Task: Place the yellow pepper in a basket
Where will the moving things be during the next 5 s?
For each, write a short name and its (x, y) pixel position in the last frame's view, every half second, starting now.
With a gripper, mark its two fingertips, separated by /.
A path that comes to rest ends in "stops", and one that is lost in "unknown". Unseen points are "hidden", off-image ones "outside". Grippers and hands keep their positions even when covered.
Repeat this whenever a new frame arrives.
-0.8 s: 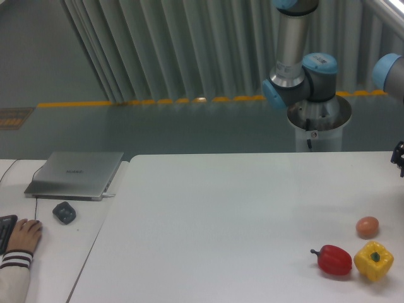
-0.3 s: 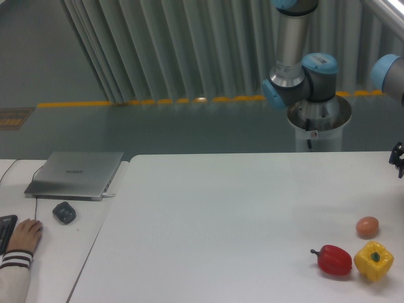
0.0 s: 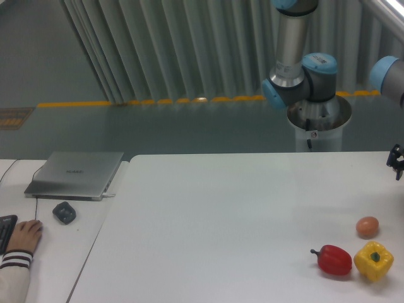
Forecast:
gripper: outside/(400, 177) outside/(394, 184) outside/(377, 193) (400, 230)/(362, 213) (403, 240)/(368, 219) outside/(377, 233) (398, 256)/(362, 237) (395, 258)/(358, 239) (393, 260)/(358, 241) (385, 248)/(368, 240) outside/(399, 211)

